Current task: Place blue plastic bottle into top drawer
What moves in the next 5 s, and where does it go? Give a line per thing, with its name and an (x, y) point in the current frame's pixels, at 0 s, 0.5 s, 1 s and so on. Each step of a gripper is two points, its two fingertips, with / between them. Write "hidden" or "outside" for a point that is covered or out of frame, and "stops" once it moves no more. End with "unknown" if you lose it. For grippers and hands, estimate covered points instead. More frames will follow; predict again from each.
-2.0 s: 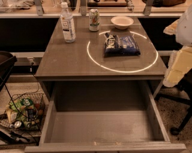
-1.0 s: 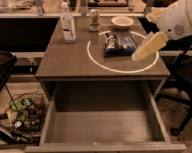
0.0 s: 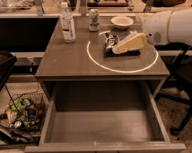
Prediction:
clear plastic bottle: (68, 24) (68, 24) (68, 24) (68, 24) (68, 24) (68, 24) (67, 24) (67, 24) (64, 24) (63, 24) (62, 24)
robot gripper: (114, 51)/(136, 16) (99, 46)/(123, 16) (81, 38)/(102, 13) (72, 35)/(92, 12) (65, 32)/(86, 12) (59, 30)/(82, 13) (55, 28)/(77, 13) (52, 27)/(71, 13) (52, 23)/(63, 15) (54, 23)/(61, 16) (53, 23)/(60, 16)

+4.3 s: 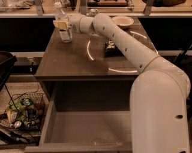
clear plastic bottle: (63, 24) (62, 24) (61, 24) (62, 23) (66, 23) (70, 26) (70, 37) (69, 49) (85, 66) (109, 84) (119, 90)
robot gripper: (54, 23)/(61, 16) (53, 23)/(60, 16) (53, 22)/(60, 16) (53, 22)/(60, 15) (55, 21)/(64, 14) (59, 25)/(69, 16) (58, 35)/(70, 26) (56, 48)/(68, 37) (72, 67)/(84, 54) (98, 85)/(108, 73) (109, 91)/(119, 79)

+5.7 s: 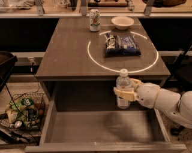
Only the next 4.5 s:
clear plastic bottle: (124, 90) (119, 95) (118, 100) (116, 102) (117, 106) (118, 109) (119, 111) (120, 112) (121, 114) (120, 115)
robot gripper: (115, 90)/(123, 80) (111, 96)/(119, 86) (109, 101)/(118, 91) (108, 104)/(115, 92) (110, 110)/(116, 94) (112, 114)/(117, 97) (113, 116)/(117, 99) (114, 117)/(119, 101) (114, 119)/(120, 102) (114, 119)/(119, 103)

